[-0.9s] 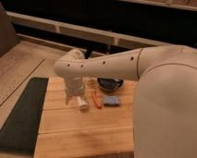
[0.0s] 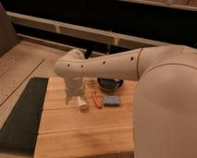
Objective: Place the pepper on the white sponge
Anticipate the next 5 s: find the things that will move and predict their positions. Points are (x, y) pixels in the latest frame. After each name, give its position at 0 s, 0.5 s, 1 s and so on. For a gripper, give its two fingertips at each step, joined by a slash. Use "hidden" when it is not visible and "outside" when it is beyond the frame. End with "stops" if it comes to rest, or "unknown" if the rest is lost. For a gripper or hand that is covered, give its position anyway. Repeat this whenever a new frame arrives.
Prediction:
robot's right gripper: (69, 104)/(88, 102) (70, 98)/(89, 96) (74, 79)/(93, 78) (83, 83)/(101, 82) (91, 84)/(107, 84) (90, 84)/(107, 84) (93, 88)/(109, 87) (93, 95)/(108, 93) (89, 97)/(104, 96) (86, 97)/(100, 95) (85, 98)/(100, 96)

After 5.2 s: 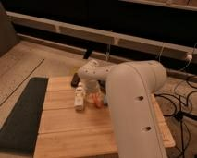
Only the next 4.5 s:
red chili pepper: (96, 100) (97, 99) (97, 98) (98, 97) (100, 96) (106, 97) (111, 99) (113, 99) (112, 99) (109, 99)
robot's right gripper: (86, 99)/(100, 97) (93, 100)/(96, 99) (96, 99)/(97, 99) (96, 88)/(97, 88) (99, 90)/(100, 90) (106, 94)/(107, 94) (112, 96)/(113, 97) (113, 97)/(118, 98) (108, 96)/(117, 97) (100, 96)/(118, 98)

